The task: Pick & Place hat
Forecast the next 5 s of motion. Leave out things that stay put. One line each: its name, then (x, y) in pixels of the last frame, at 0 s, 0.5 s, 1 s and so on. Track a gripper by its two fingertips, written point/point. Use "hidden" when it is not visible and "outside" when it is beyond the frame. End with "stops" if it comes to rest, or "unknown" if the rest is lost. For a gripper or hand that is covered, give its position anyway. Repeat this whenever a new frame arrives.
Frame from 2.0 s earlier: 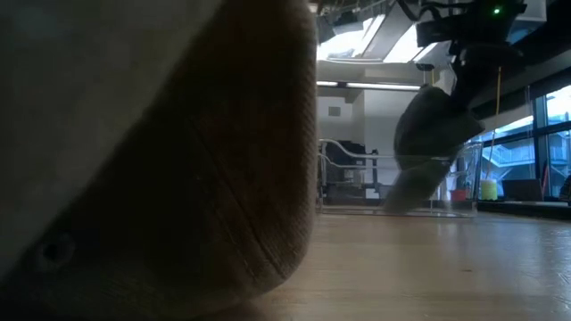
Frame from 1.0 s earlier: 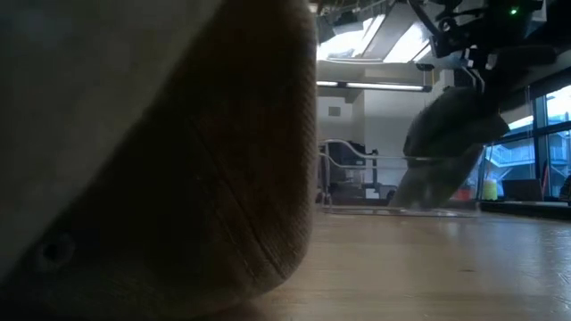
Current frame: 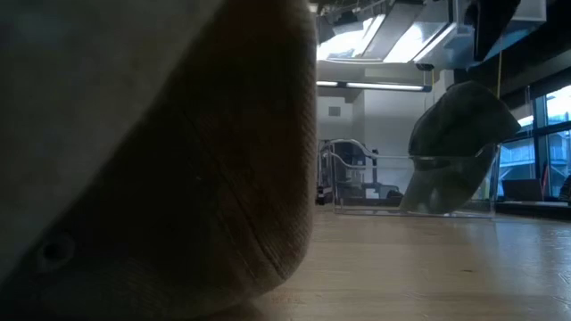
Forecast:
robot's left gripper: (257, 19)/(258, 2) outside outside (283, 13)/outside outside outside outside outside outside outside outside
robot's right gripper: (480, 54)/(477, 61) outside/(532, 2) outside outside outside outside outside outside outside outside outside

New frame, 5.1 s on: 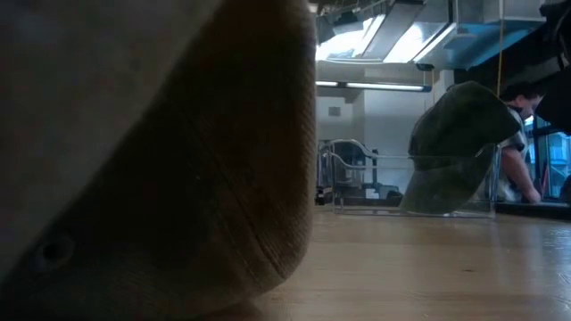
beige cap: hidden hidden hidden hidden hidden hidden hidden (355, 34) (325, 20) (319, 15) (318, 14)
robot's left gripper: outside outside (292, 2)/outside (292, 5)/outside (293, 4)/outside (290, 4)/outside outside outside outside outside outside

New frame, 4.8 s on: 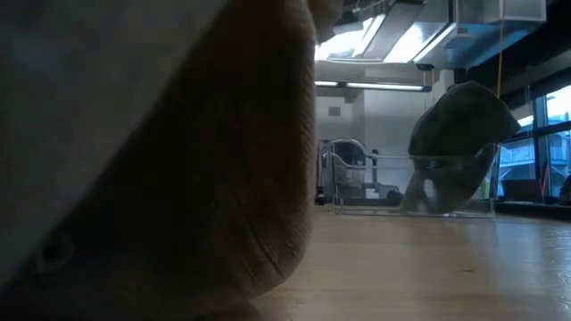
beige cap: (318, 14) (318, 13) (318, 13) hidden hidden (335, 3) hidden (318, 18) (332, 15) (355, 11) (370, 11)

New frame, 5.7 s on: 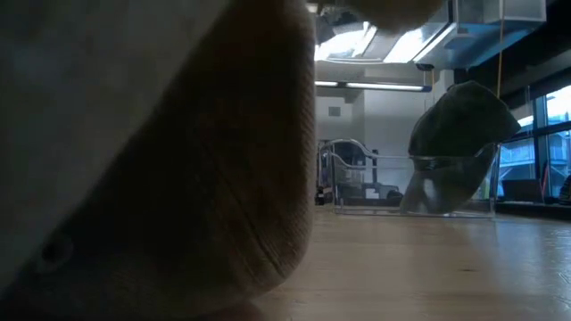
beige cap: (391, 11) hidden (346, 5) (342, 12) (339, 24) (336, 34) (313, 34) (305, 30) (303, 27) hidden hidden

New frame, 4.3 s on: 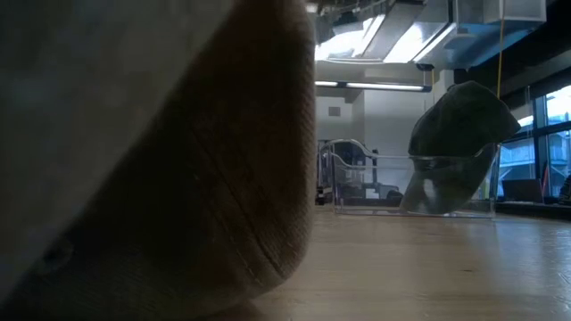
robot's left gripper: outside outside outside (225, 2)/(225, 2) (234, 52)/(234, 52) (241, 76)/(241, 76) (254, 69)/(253, 70) (259, 70)/(254, 74) (274, 37)/(268, 38) (280, 66)/(273, 72) (272, 79)/(265, 79)

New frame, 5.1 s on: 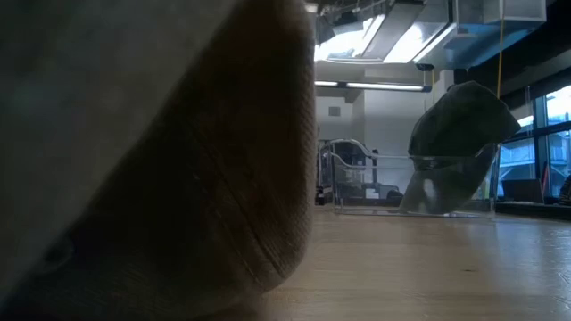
robot's left gripper: (270, 80)/(263, 81) (268, 84)/(261, 86) (266, 100)/(259, 103) (260, 105)/(257, 106) (261, 107)/(261, 107) (282, 97)/(280, 98) (283, 93)/(278, 95) (263, 24)/(261, 23) (204, 103)/(204, 102) (258, 136)/(260, 135) (256, 102)/(259, 101)

